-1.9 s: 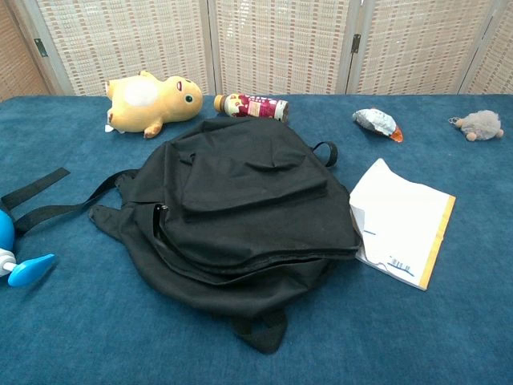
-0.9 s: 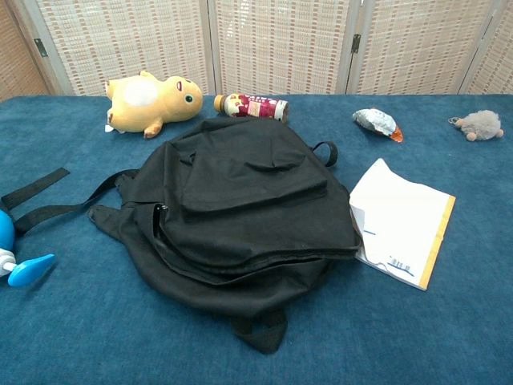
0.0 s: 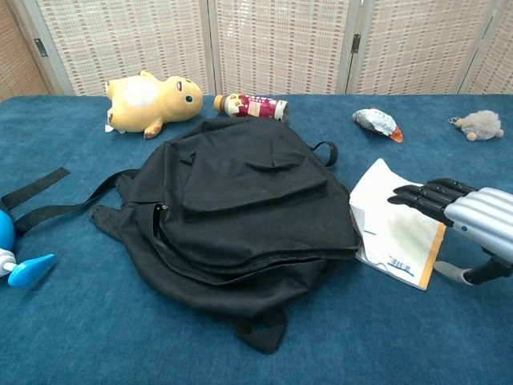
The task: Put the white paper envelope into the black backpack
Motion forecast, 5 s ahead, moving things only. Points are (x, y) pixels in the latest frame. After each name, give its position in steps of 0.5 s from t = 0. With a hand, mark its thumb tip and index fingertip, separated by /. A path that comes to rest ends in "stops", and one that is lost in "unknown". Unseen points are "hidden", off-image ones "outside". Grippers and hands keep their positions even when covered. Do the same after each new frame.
white paper envelope with yellow edge: (400, 225) (400, 225) (399, 224) (395, 220) (388, 204) (389, 198) (390, 194) (397, 193) (420, 161) (469, 106) (495, 87)
left robot hand: outside outside outside outside outside outside outside outside outside (42, 204)/(109, 99) (112, 239)/(186, 142)
right robot hand: (434, 265)/(389, 201) (435, 266)/(390, 202) (433, 268)/(386, 206) (422, 263)/(375, 200) (413, 237)/(364, 171) (407, 228)/(356, 167) (404, 223)/(369, 193) (416, 222)/(396, 207) (458, 162)/(452, 154) outside outside

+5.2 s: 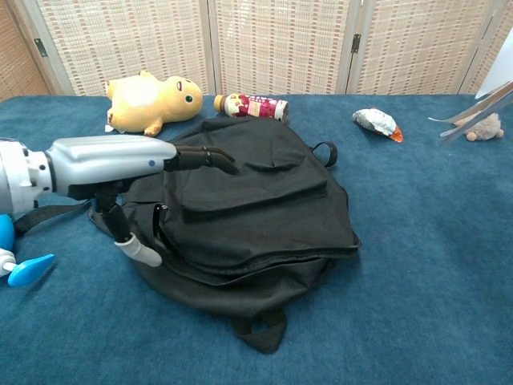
white paper envelope with yellow edge: (499, 91) (500, 95) (501, 99) (498, 98) (477, 96) (417, 121) (296, 164) (266, 197) (285, 234) (267, 232) (240, 217)
black backpack: (235, 218) (235, 218) (235, 218) (234, 218) (234, 214) (235, 200) (233, 195) (233, 194) (233, 194) (232, 191) (231, 186)
left robot hand: (159, 262)/(237, 172) (189, 265)/(236, 208) (206, 249)/(221, 224) (209, 226)/(211, 217) (205, 171)/(202, 158) (193, 128)/(191, 115) (185, 118)/(181, 108) (183, 117)/(179, 108) stops
right robot hand: outside outside outside outside outside outside (347, 132)/(339, 109) (308, 173)/(302, 165) (329, 223)/(318, 215) (309, 225)/(297, 218) (274, 205)/(265, 198)

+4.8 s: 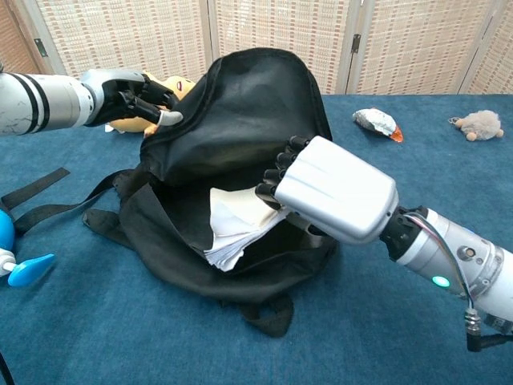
white paper envelope with yellow edge: (248, 221) (228, 212) (245, 208) (233, 203) (229, 200) (235, 200) (242, 202) hidden hidden hidden hidden
black backpack: (231, 187) (231, 185) (231, 180) (231, 180) (231, 180) (231, 182) (232, 192) (233, 209) stops
left robot hand: (181, 117)/(176, 107) (181, 115)/(176, 106) (176, 111)/(171, 100) (175, 111)/(171, 100) (174, 111)/(170, 100) (172, 111)/(171, 104) (168, 111)/(180, 117) (174, 138)/(192, 124) (151, 132)/(175, 107) (83, 137)/(113, 103) (29, 137)/(59, 96)
right robot hand: (283, 213)/(274, 207) (260, 192)/(251, 184) (277, 199)/(249, 180) (258, 203)/(231, 184) (252, 209)/(217, 183) (280, 214)/(208, 160) (337, 194)/(257, 126) (414, 192)/(339, 107) (447, 199)/(380, 99) outside outside

